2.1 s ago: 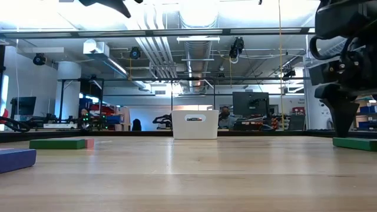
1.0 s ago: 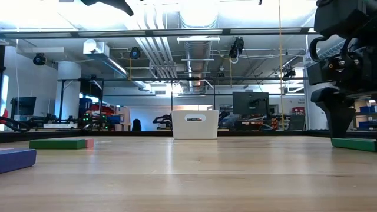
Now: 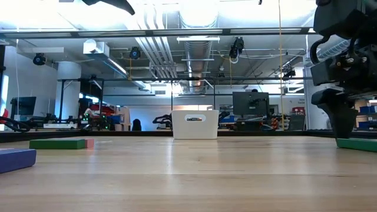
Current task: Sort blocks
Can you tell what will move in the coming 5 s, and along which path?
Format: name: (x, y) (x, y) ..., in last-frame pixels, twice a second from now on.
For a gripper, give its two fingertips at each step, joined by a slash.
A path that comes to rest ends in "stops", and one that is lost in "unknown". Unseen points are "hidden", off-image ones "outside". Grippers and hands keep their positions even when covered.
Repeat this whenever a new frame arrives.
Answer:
green block: (362, 145) (362, 145) (361, 144) (354, 96) (346, 47) hidden hidden hidden hidden hidden hidden
left gripper: (134, 14)/(145, 0) (135, 14)/(146, 0) (136, 13)/(147, 0) (139, 11)/(149, 0) (142, 10)/(152, 0) (143, 8)/(153, 0) (144, 8)/(154, 0) (144, 8)/(154, 0) (143, 9)/(153, 0) (140, 11)/(151, 0) (130, 18)/(144, 6)
right gripper: (342, 146)/(376, 150) (342, 146)/(376, 150) (342, 146)/(376, 149) (336, 100)/(372, 94) (330, 55)/(366, 38) outside outside outside outside outside (326, 12)/(335, 0)

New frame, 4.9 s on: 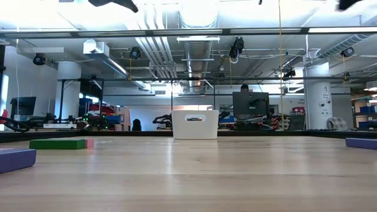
left gripper: (137, 12)/(150, 0) (99, 42)/(121, 28) (59, 98)/(86, 95) (59, 100)/(87, 97) (59, 102)/(88, 98) (49, 111)/(88, 108) (49, 131)/(88, 132) (51, 140)/(92, 138) (52, 137)/(92, 136) (52, 137)/(93, 137) (50, 141)/(95, 143)
right gripper: (340, 9)/(350, 0) (271, 25)/(273, 0) (256, 22)/(254, 0) (255, 22)/(253, 0) stops

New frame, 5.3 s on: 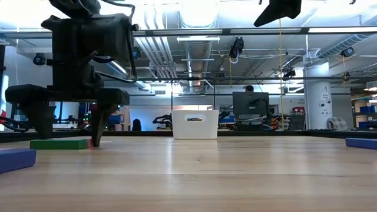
red block: (74, 143) (74, 143) (90, 108) hidden hidden hidden hidden hidden hidden hidden hidden
left gripper: (48, 144)/(96, 147) (52, 144)/(95, 147) (76, 107)/(110, 112) outside outside outside outside (67, 24)/(63, 24) (91, 46)/(86, 46) (116, 57)/(109, 45) (131, 61)/(121, 37)
right gripper: (255, 26)/(252, 0) (255, 26)/(252, 0) (256, 29)/(250, 1) (254, 32)/(248, 8) (254, 35)/(248, 13) (253, 36)/(247, 14) (253, 33)/(248, 8) (253, 23)/(252, 0) (259, 0)/(262, 0) outside (303, 64)/(336, 73)

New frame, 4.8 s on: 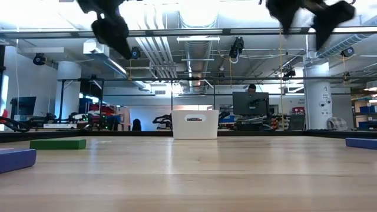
blue block: (364, 144) (364, 144) (364, 144) (365, 144) (336, 125) (262, 79) hidden hidden hidden hidden hidden
left gripper: (130, 59)/(118, 35) (132, 64)/(126, 39) (138, 61)/(143, 39) (147, 57)/(160, 37) (147, 57)/(163, 40) (146, 58)/(164, 40) (141, 59)/(159, 43) (134, 61)/(150, 47) (126, 64)/(142, 51) (124, 59)/(141, 40) (124, 54)/(142, 25)
right gripper: (287, 37)/(318, 51) (328, 105)/(362, 107) (346, 148)/(376, 148) (355, 147)/(375, 148) (329, 127)/(342, 128) (257, 77)/(266, 79) (221, 59)/(228, 61) (208, 61)/(215, 64) (195, 63)/(202, 67) (213, 45)/(220, 45) (240, 21)/(246, 17)

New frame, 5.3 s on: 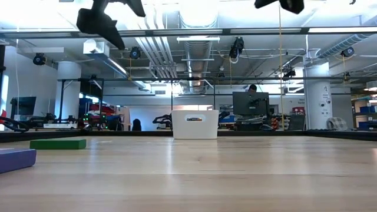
green block: (58, 144) (58, 144) (58, 144) (58, 144) (60, 144) (91, 118) (152, 67) (204, 37) (218, 26) (221, 23) (252, 30)
left gripper: (123, 50)/(143, 16) (104, 81)/(108, 60) (86, 112)/(74, 104) (67, 143)/(39, 148) (68, 146)/(51, 150) (95, 120)/(89, 121) (152, 69)/(154, 66) (204, 41)/(207, 38) (218, 31)/(222, 27) (221, 28)/(225, 24) (215, 33)/(223, 29)
right gripper: (256, 7)/(262, 0) (265, 6)/(271, 0) (275, 4)/(280, 0) (284, 3)/(289, 0) (283, 3)/(287, 0) (282, 6)/(284, 0) (271, 13)/(269, 5) (249, 22)/(244, 17) (241, 28)/(227, 10) (233, 28)/(223, 14) (258, 27)/(252, 21)

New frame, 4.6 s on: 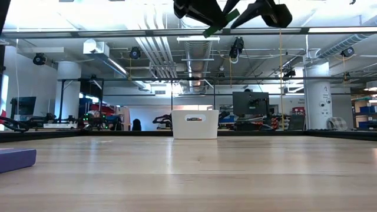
green block: (221, 24) (259, 31) hidden hidden hidden hidden hidden hidden hidden hidden hidden
left gripper: (221, 28)/(225, 24) (213, 34)/(222, 30) (208, 37)/(219, 34) (205, 39)/(216, 37) (202, 41)/(212, 40) (181, 43)/(193, 36) (148, 45)/(163, 28) (115, 47)/(133, 19) (94, 44)/(89, 36) (73, 40)/(46, 52) (55, 37)/(12, 65)
right gripper: (232, 28)/(223, 15) (265, 27)/(259, 22) outside outside outside outside outside outside outside outside (257, 20)/(256, 17)

